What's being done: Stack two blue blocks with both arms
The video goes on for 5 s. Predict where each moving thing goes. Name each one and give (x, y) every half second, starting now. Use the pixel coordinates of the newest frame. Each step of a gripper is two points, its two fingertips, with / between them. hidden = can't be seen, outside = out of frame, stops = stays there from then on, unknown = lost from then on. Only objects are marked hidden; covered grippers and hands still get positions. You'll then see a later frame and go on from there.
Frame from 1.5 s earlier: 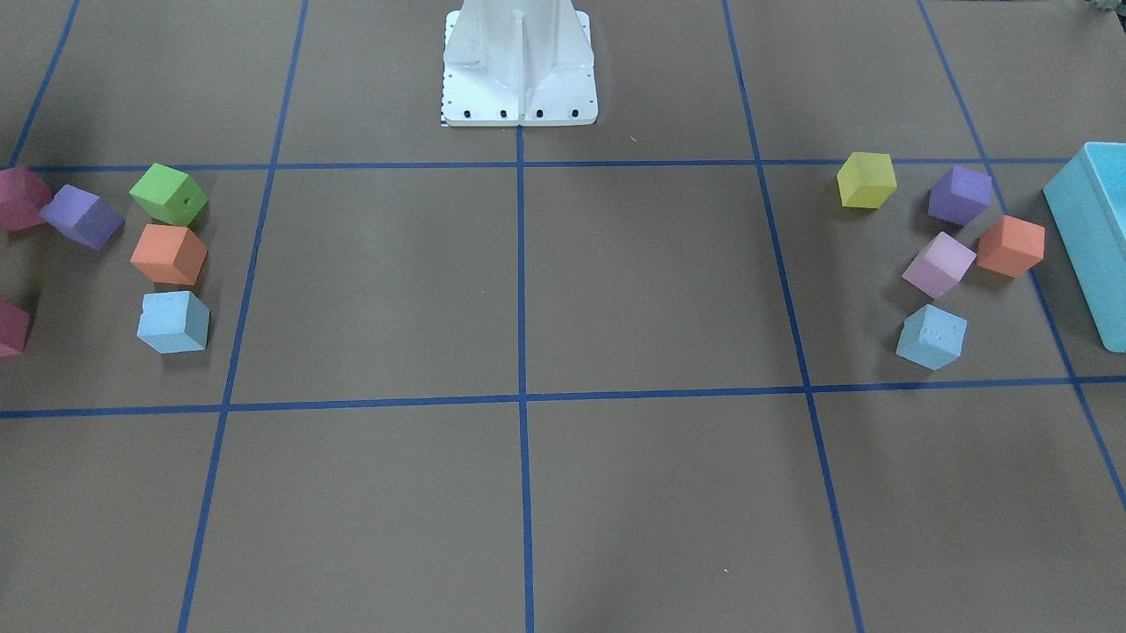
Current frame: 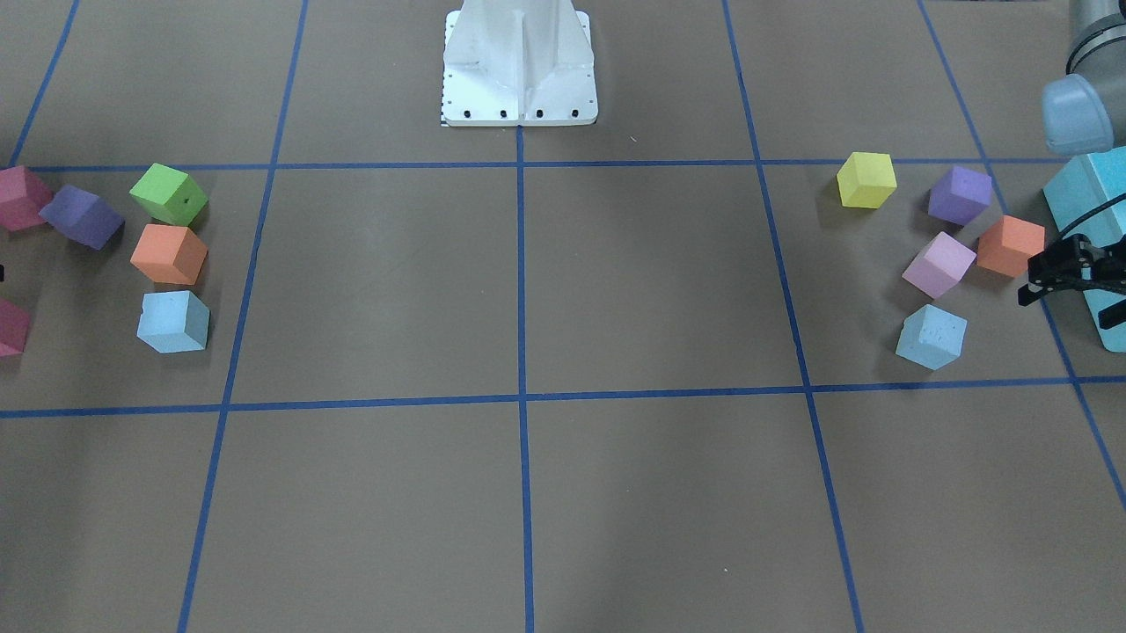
light blue block: (172, 322) (172, 322) (172, 322) (172, 322) (172, 322) (172, 322) (172, 322) (172, 322) (174, 322) (183, 321) (200, 318)
robot's left gripper: (1101, 324)/(1025, 301) (1065, 342)/(988, 318) (1056, 371)/(983, 344) (1047, 369)/(977, 344) (1021, 363)/(955, 339) stops
robot's right gripper: outside (106, 302)/(29, 311) (174, 311)/(98, 317) (182, 311)/(107, 314) (185, 321)/(114, 325) (201, 323)/(131, 325) (199, 319)/(130, 323) (204, 317)/(141, 321) (204, 318)/(147, 322) (202, 322)/(161, 325) (212, 314)/(172, 318)

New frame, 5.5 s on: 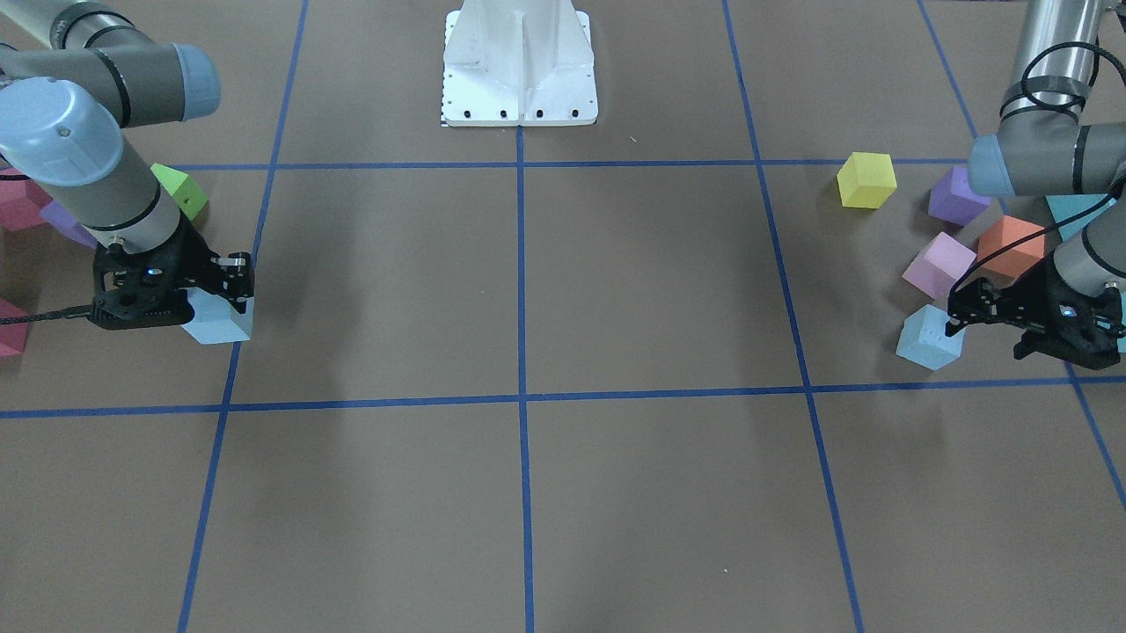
light blue block: (218, 315) (366, 285) (407, 276) (435, 271) (461, 267) (488, 268) (509, 272) (524, 274) stops
light blue block: (931, 336) (931, 336) (925, 333) (919, 330) (914, 329) (907, 329) (892, 325) (877, 320) (825, 313) (741, 304) (669, 296)
robot's left gripper: (1005, 353)/(942, 332) (984, 351)/(922, 333) (955, 345)/(898, 329) (942, 335)/(885, 317) (939, 336)/(889, 320) (926, 335)/(891, 325) (909, 329)/(878, 321) (896, 320)/(864, 315) (872, 317)/(838, 314) (776, 304)/(740, 304) (671, 286)/(634, 286)
robot's right gripper: (299, 295)/(257, 297) (415, 275)/(375, 276) (467, 263)/(429, 262) (472, 261)/(434, 259) (474, 264)/(436, 262) (506, 266)/(470, 264) (531, 268)/(495, 267) (543, 267)/(498, 266) (549, 271)/(487, 269) (488, 293)/(421, 291) (391, 329)/(318, 330)

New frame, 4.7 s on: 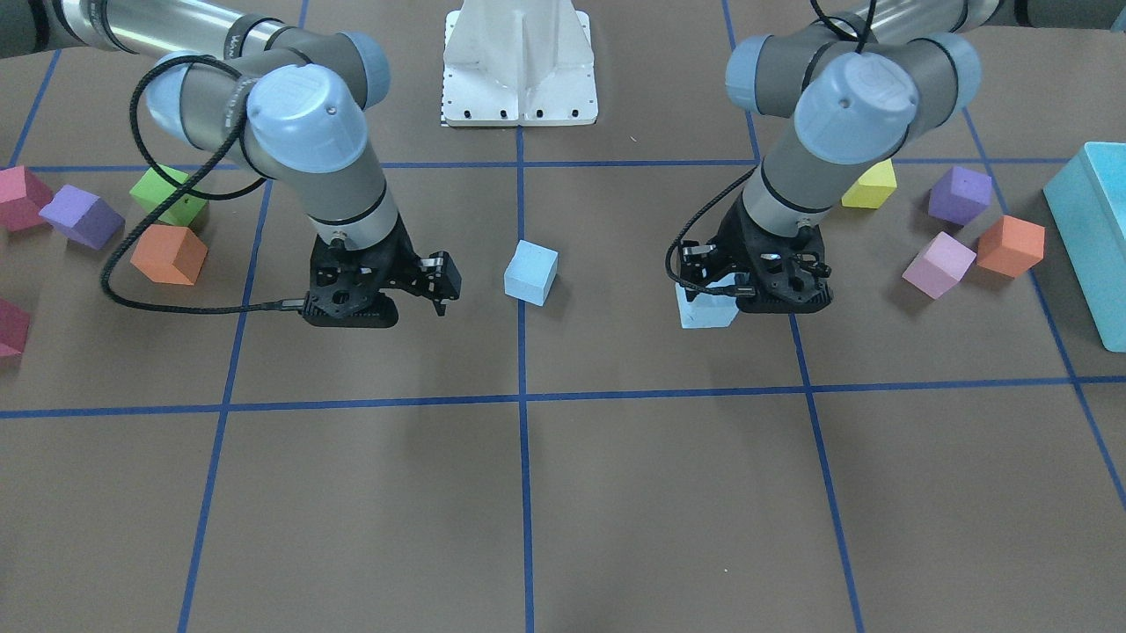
light blue block: (707, 301) (644, 292) (584, 284) (552, 273) (540, 266) (537, 260) stops
robot's left gripper: (730, 295)/(693, 294) (641, 285)/(604, 285) (592, 271)/(555, 270) (563, 263)/(526, 262) (555, 255)/(517, 254) (554, 251)/(515, 250) (567, 250)/(504, 247) (577, 258)/(510, 253) (686, 314)/(613, 297) (901, 351)/(821, 322) outside/(1065, 313)
robot's right gripper: (442, 310)/(373, 308) (372, 336)/(297, 339) (363, 340)/(287, 343) (362, 341)/(287, 344) (364, 340)/(289, 344) (366, 338)/(292, 342) (368, 338)/(294, 342) (357, 340)/(281, 345) (196, 343)/(108, 354) outside outside

